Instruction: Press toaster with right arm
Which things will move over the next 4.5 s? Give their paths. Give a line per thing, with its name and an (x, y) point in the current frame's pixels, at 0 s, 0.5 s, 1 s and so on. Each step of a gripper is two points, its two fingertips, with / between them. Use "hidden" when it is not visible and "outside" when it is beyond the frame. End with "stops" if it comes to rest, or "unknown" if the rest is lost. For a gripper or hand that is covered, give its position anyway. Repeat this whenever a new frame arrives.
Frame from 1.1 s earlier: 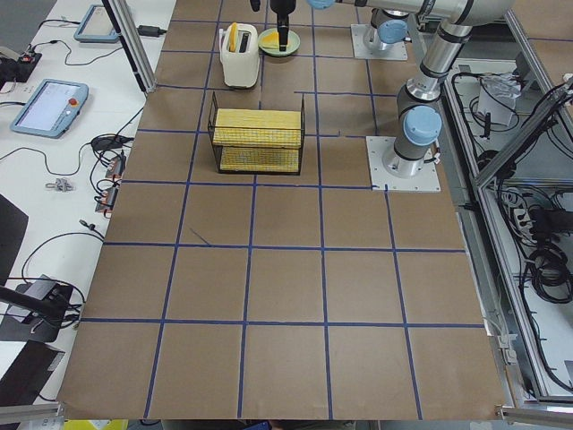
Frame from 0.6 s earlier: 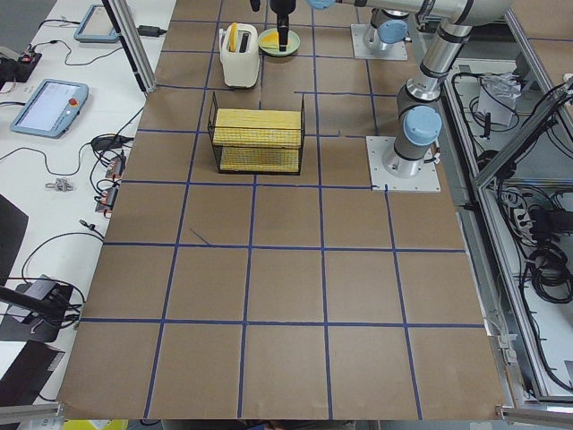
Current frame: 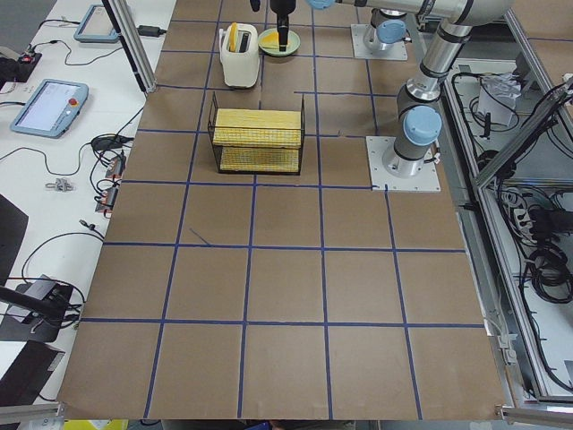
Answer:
left gripper: outside outside (242, 15)/(244, 15) (242, 21)/(244, 21) (242, 26)/(244, 26) (241, 30)/(243, 30) (240, 33)/(242, 33) outside outside outside

